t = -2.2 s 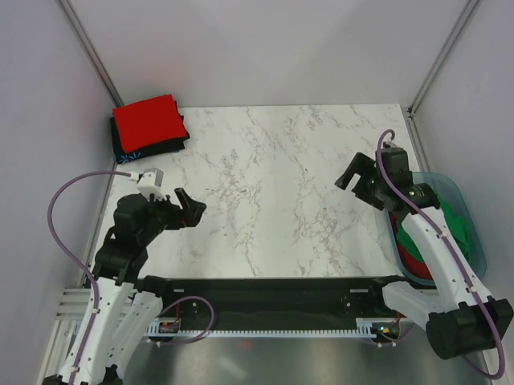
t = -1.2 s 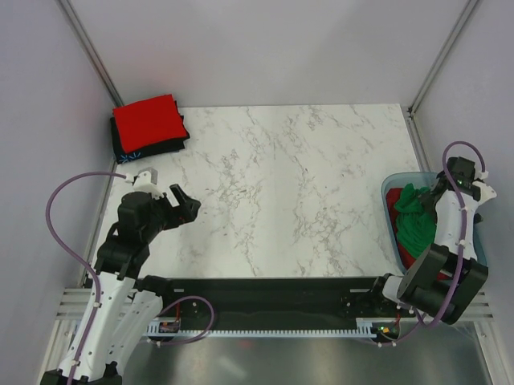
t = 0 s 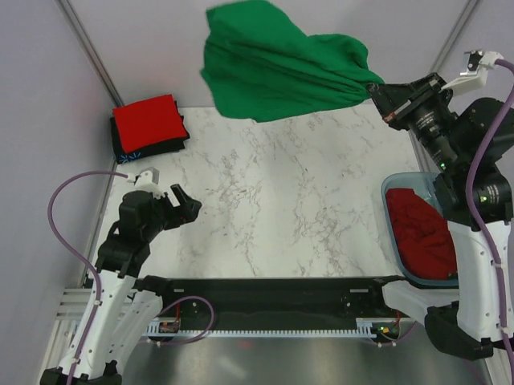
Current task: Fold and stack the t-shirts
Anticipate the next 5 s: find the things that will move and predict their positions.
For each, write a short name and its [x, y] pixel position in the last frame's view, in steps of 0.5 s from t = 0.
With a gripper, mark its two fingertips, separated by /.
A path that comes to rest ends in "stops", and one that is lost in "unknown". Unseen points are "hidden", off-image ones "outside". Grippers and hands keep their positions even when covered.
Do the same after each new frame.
green t-shirt: [283, 67] [273, 205] [270, 206] [270, 206] [270, 206] [276, 207] [284, 211] [287, 213] [290, 216] [290, 216] [275, 211]
robot's left gripper: [177, 209]/[199, 202] [169, 209]/[194, 201] [171, 212]/[195, 204] [173, 212]/[196, 204] [173, 212]/[197, 204] [189, 230]/[209, 219] [200, 237]/[216, 227] [224, 223]/[241, 220] [236, 231]/[246, 231] [245, 220]/[245, 220] [215, 172]/[215, 172]
robot's right gripper: [368, 84]/[369, 84] [338, 182]/[361, 196] [308, 204]/[331, 212] [244, 257]/[267, 253] [250, 248]/[255, 246] [298, 247]/[298, 247] [306, 253]/[306, 253] [316, 253]/[316, 253] [319, 255]/[319, 255] [321, 256]/[321, 256] [326, 255]/[326, 255]

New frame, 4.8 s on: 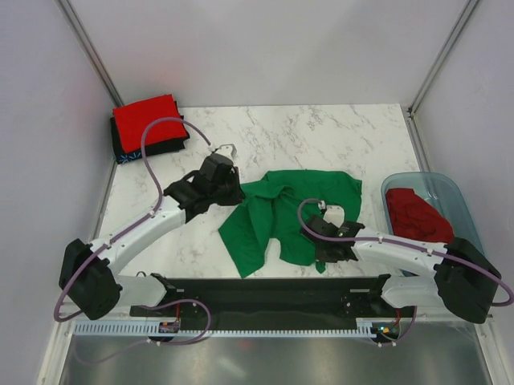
green t-shirt: [290, 217] [252, 202] [253, 206] [254, 207] [254, 207] [255, 207] [254, 188] [278, 188] [286, 205] [266, 215] [272, 224]
robot's left gripper: [243, 195]/[243, 195] [174, 142]/[192, 134] [158, 198]/[177, 185] [168, 237]/[180, 221] [169, 237]/[176, 226] [174, 227]/[174, 227] [147, 157]/[147, 157] [112, 115]/[112, 115] [73, 119]/[73, 119] [151, 129]/[151, 129] [160, 165]/[179, 150]
robot's right gripper: [323, 257]/[323, 257] [331, 254]/[331, 254] [332, 251]/[332, 251] [332, 251]/[332, 251] [332, 250]/[332, 250] [333, 249]/[333, 249] [341, 188]/[341, 188] [412, 142]/[412, 142] [487, 141]/[487, 141] [339, 90]/[341, 90] [317, 141]/[344, 141]

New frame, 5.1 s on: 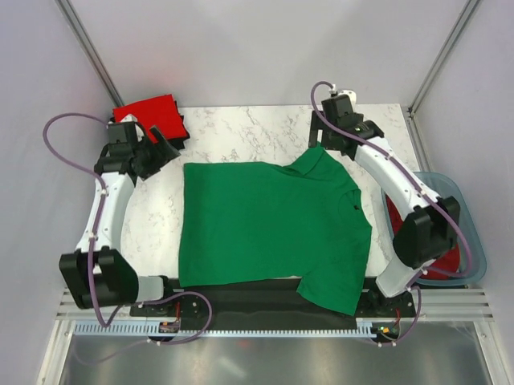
green t-shirt: [274, 225] [274, 225] [274, 225] [274, 225] [274, 225] [275, 222] [275, 221] [275, 221] [273, 205] [276, 187] [276, 186]
robot's left gripper: [160, 168]/[179, 154] [171, 209]/[189, 197] [177, 210]/[194, 199] [178, 211]/[195, 201] [179, 211]/[195, 201] [180, 211]/[196, 202] [181, 214]/[198, 204] [200, 195]/[216, 188] [210, 166]/[224, 158] [209, 157]/[224, 149] [179, 191]/[198, 181]
robot's right gripper: [317, 142]/[344, 143] [305, 165]/[321, 168] [304, 163]/[317, 166] [305, 163]/[314, 165] [306, 160]/[306, 160] [274, 124]/[289, 130] [294, 143]/[314, 149] [299, 159]/[319, 163] [305, 136]/[323, 143] [306, 118]/[323, 126] [317, 110]/[337, 119]

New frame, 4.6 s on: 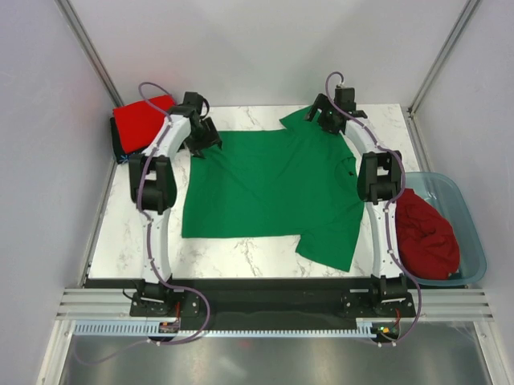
green t-shirt: [276, 186] [276, 186] [276, 186] [276, 186] [276, 186] [276, 186] [275, 180] [274, 171] [273, 164] stops
robot's left gripper: [206, 157]/[221, 149] [179, 215]/[197, 205] [183, 242]/[194, 231] [184, 232]/[184, 232] [184, 229]/[184, 229] [184, 229]/[184, 229] [181, 204]/[181, 204] [182, 191]/[182, 191] [184, 181]/[184, 181] [174, 183]/[190, 169] [180, 206]/[193, 193]
robot's right gripper: [305, 119]/[322, 127] [318, 122]/[341, 130] [328, 215]/[352, 223] [336, 233]/[361, 243] [325, 256]/[344, 262] [332, 259]/[332, 259] [324, 217]/[324, 217] [328, 176]/[328, 176] [326, 154]/[326, 154] [333, 148]/[358, 152] [343, 194]/[363, 201]

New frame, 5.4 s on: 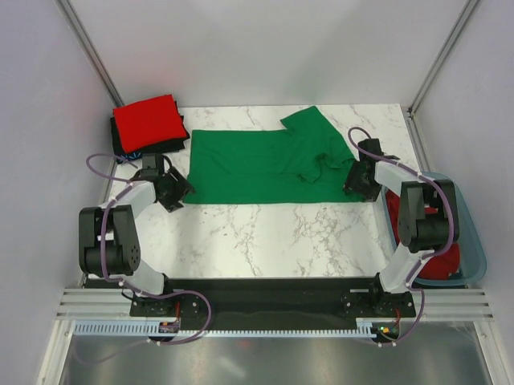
green t-shirt: [273, 163] [273, 163] [272, 162] [273, 186] [274, 193] stops
robot's left gripper: [182, 205]/[195, 192] [191, 197]/[193, 194] [186, 171]/[186, 171] [181, 205]/[181, 205] [171, 217]/[187, 198] [171, 212]/[189, 198] [176, 215]/[195, 201] [178, 215]/[197, 203] [172, 200]/[192, 186] [179, 165]/[193, 155] [190, 161]/[199, 155]
robot's right gripper: [348, 194]/[364, 200] [353, 193]/[356, 195] [355, 173]/[355, 173] [356, 220]/[356, 220] [341, 212]/[361, 223] [327, 147]/[347, 156] [318, 130]/[336, 138] [309, 134]/[316, 135] [313, 139]/[313, 139] [305, 136]/[305, 136] [303, 153]/[303, 153]

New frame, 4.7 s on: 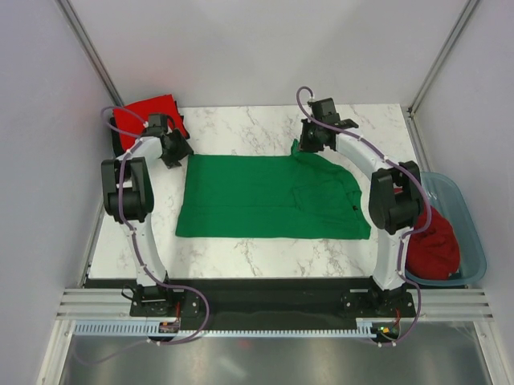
green t-shirt: [273, 196] [273, 196] [272, 198] [270, 201] [270, 204] [272, 206] [273, 209] stops
robot's left gripper: [182, 164]/[194, 155] [192, 160]/[199, 155] [195, 158]/[195, 158] [191, 159]/[191, 159] [191, 169]/[191, 169] [187, 170]/[187, 170] [183, 181]/[184, 181] [159, 191]/[172, 180] [189, 176]/[201, 170] [205, 191]/[217, 187] [188, 205]/[200, 200]
robot's right gripper: [300, 149]/[300, 149] [304, 156]/[304, 156] [311, 158]/[311, 158] [327, 174]/[327, 174] [336, 185]/[336, 185] [340, 193]/[340, 193] [343, 199]/[343, 199] [337, 210]/[356, 214] [319, 202]/[338, 206] [306, 203]/[324, 206] [306, 208]/[324, 212]

